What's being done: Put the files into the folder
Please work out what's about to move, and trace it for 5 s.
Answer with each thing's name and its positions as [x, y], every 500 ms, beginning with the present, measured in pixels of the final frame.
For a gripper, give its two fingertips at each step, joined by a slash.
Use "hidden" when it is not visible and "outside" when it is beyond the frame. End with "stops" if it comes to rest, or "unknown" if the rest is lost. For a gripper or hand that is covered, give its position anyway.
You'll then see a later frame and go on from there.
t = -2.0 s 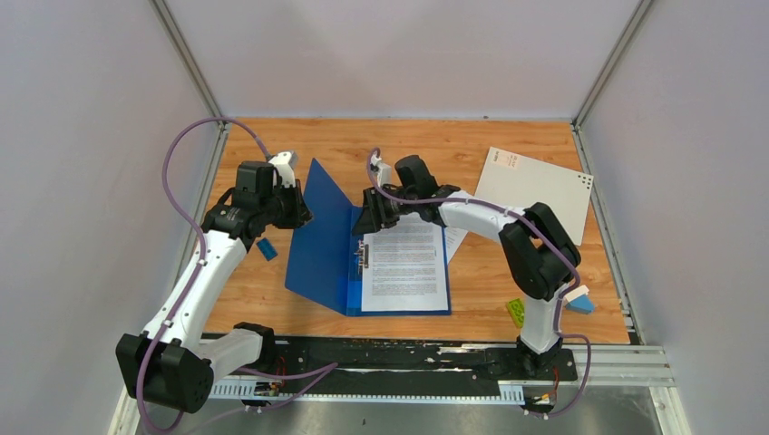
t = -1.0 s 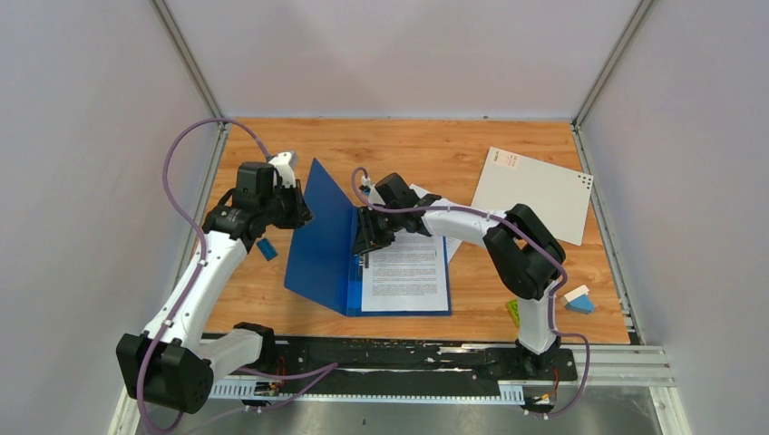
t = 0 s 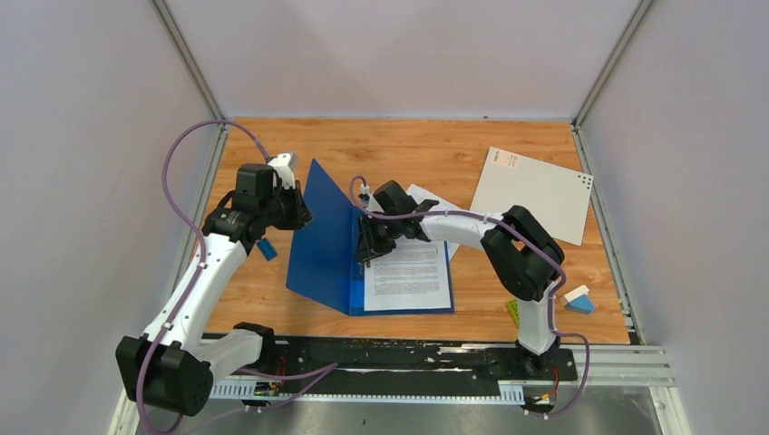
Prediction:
robot's left gripper: [313, 217]/[313, 217] [313, 218]/[313, 218] [313, 220]/[313, 220] [312, 221]/[312, 221] [311, 221]/[311, 221] [310, 222]/[310, 222] [309, 223]/[309, 223] [309, 224]/[309, 224] [309, 221]/[309, 221] [309, 221]/[309, 221] [288, 186]/[303, 186]
robot's right gripper: [359, 258]/[363, 258] [364, 261]/[367, 261] [369, 260]/[372, 260] [371, 261]/[373, 261] [372, 263]/[374, 262] [373, 264]/[375, 263] [375, 264]/[377, 263] [370, 262]/[372, 262] stops

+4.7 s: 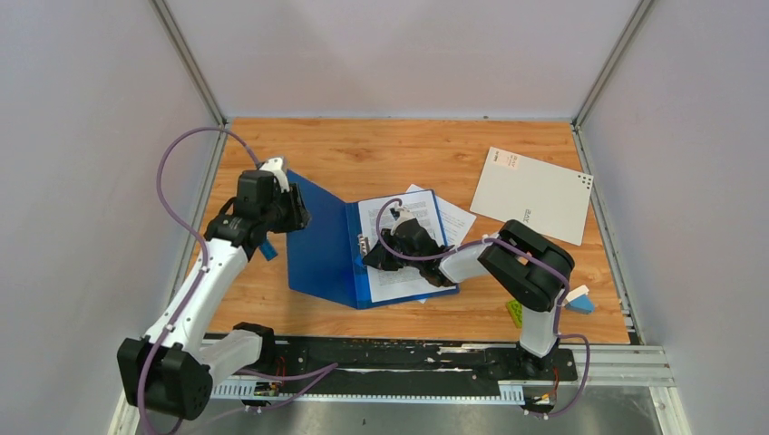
robot's left gripper: [296, 218]/[310, 216] [305, 177]/[315, 177] [343, 251]/[351, 250] [357, 258]/[365, 256] [360, 245]/[368, 243] [361, 244]/[367, 243] [366, 243]/[366, 243] [366, 242]/[366, 242] [366, 242]/[366, 242] [363, 244]/[370, 244] [316, 162]/[337, 162]
robot's right gripper: [365, 260]/[367, 260] [365, 260]/[366, 261] [365, 260]/[366, 260] [366, 259]/[367, 259] [366, 259]/[367, 259] [366, 258]/[367, 258] [365, 258]/[367, 258] [369, 259]/[375, 259] [382, 258]/[391, 258] [386, 261]/[396, 260] [404, 250]/[424, 250]

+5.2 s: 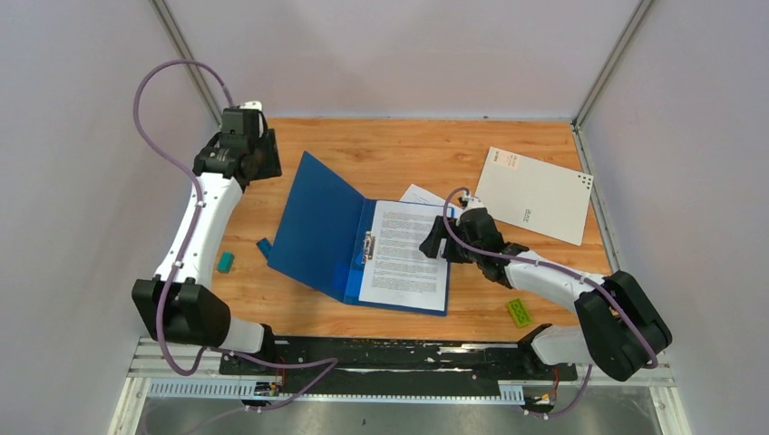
blue folder: [361, 243] [374, 244] [396, 249] [400, 254] [400, 254] [400, 255] [400, 255] [389, 251] [365, 241] [345, 233] [345, 233]
printed paper sheet: [418, 243] [418, 243] [418, 243] [418, 243] [418, 243] [418, 243] [418, 243] [415, 241] [406, 239] [399, 237] [399, 237]
robot's left gripper: [259, 171]/[277, 169] [309, 210]/[315, 208] [368, 232]/[373, 232] [369, 246]/[376, 247] [367, 243]/[374, 244] [369, 241]/[376, 242] [367, 242]/[375, 243] [336, 207]/[354, 211] [324, 231]/[341, 234] [356, 233]/[366, 235] [361, 233]/[369, 234]
robot's right gripper: [420, 248]/[444, 251] [432, 251]/[456, 256] [431, 252]/[452, 258] [440, 251]/[458, 258] [445, 253]/[467, 262] [445, 253]/[467, 261] [440, 258]/[460, 265] [418, 263]/[434, 266] [377, 227]/[390, 230] [411, 223]/[436, 232] [418, 235]/[442, 249]

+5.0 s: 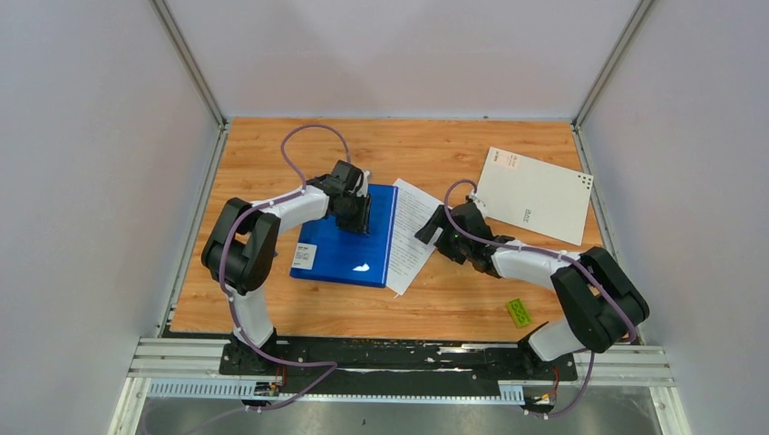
printed paper sheet: [399, 237] [399, 237] [399, 237] [399, 237] [399, 237] [399, 235] [397, 235] [402, 228] [439, 191] [428, 196] [414, 201]
robot's left gripper: [360, 233]/[369, 234] [363, 233]/[371, 234] [365, 237]/[373, 238] [352, 215]/[359, 216] [354, 223]/[360, 223] [355, 223]/[361, 223] [357, 223]/[362, 223] [354, 218]/[362, 218] [362, 164]/[379, 179] [375, 166]/[386, 192] [383, 185]/[383, 185]
robot's right gripper: [417, 235]/[440, 249] [409, 229]/[430, 243] [412, 226]/[429, 238] [444, 202]/[466, 212] [440, 205]/[465, 211] [425, 205]/[444, 210] [416, 199]/[426, 206] [429, 205]/[430, 205] [442, 175]/[443, 175] [444, 198]/[445, 197] [443, 189]/[444, 186]

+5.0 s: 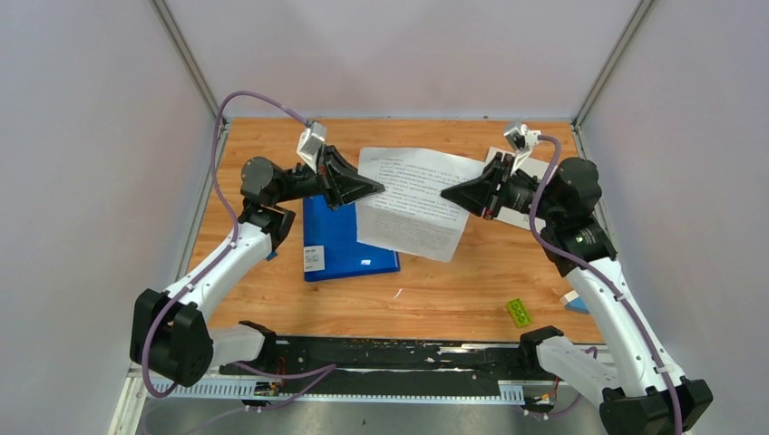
printed paper sheet: [416, 201] [378, 199] [355, 212] [350, 215] [346, 219] [344, 219] [341, 219] [342, 219] stops
white folder with black interior: [531, 196] [531, 196] [531, 196] [531, 196] [530, 195] [495, 186] [470, 178] stops
robot's left gripper: [383, 184]/[383, 185] [363, 186]/[363, 186] [346, 208]/[346, 208] [343, 212]/[343, 212] [340, 216]/[340, 216] [338, 214]/[338, 214] [335, 212]/[335, 212] [336, 210]/[336, 210] [342, 211]/[342, 211] stops
robot's right gripper: [443, 190]/[444, 188] [472, 167]/[500, 169] [555, 168]/[581, 186] [573, 174]/[601, 191] [565, 186]/[590, 202] [514, 193]/[534, 206] [482, 187]/[504, 187] [516, 202]/[534, 184] [520, 204]/[533, 184] [518, 209]/[528, 189] [515, 208]/[522, 191]

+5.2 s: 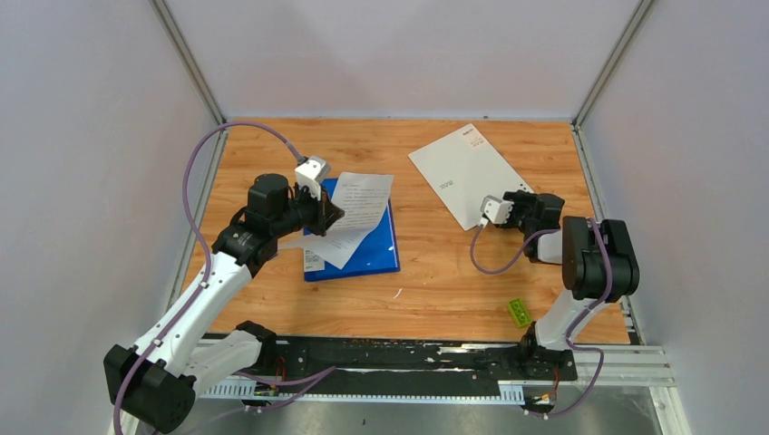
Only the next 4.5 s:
printed paper sheet: [348, 220] [347, 220] [341, 219] [342, 219] [343, 221] [344, 221] [342, 221] [333, 222] [327, 218] [332, 202]
white folder with black interior: [467, 175] [460, 166] [458, 165] [458, 165] [455, 162] [452, 158] [447, 157] [431, 163] [420, 171] [427, 181]
robot's left gripper: [343, 212]/[343, 212] [342, 211]/[342, 211] [336, 208]/[336, 208] [337, 209]/[337, 209] [339, 211]/[339, 211] [338, 211]/[338, 211] [338, 211]/[338, 211] [332, 207]/[332, 207] [320, 203]/[320, 203] [325, 189]/[325, 189]
robot's right gripper: [513, 204]/[518, 190] [495, 195]/[495, 194] [486, 185]/[489, 180] [499, 191]/[505, 178] [495, 191]/[498, 179] [484, 190]/[485, 180] [479, 183]/[479, 182] [457, 190]/[457, 189] [460, 188]/[460, 187] [467, 192]/[468, 192]

